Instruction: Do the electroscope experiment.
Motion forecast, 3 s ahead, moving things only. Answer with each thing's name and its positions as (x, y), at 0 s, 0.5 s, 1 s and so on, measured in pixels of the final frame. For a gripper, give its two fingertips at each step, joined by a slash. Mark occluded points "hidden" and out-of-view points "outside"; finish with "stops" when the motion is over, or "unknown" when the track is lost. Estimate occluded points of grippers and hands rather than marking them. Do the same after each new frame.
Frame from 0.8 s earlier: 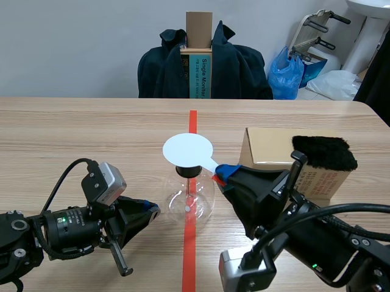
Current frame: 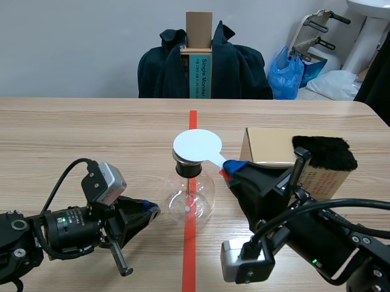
white round paddle with red-taped handle: (200, 151) (252, 128) (288, 127) (278, 152) (276, 158) stops
robot's left gripper: (157, 210)/(157, 210) (157, 210)/(157, 210) (157, 210)/(157, 210) (157, 210)/(157, 210) (157, 212)/(157, 212) (119, 209)/(119, 209) (79, 194)/(97, 252)
robot's right gripper: (227, 167)/(227, 166) (269, 145)/(270, 144) (300, 142)/(301, 141) (285, 173)/(286, 173) (285, 174)/(285, 173) (284, 223)/(312, 177) (354, 200)/outside

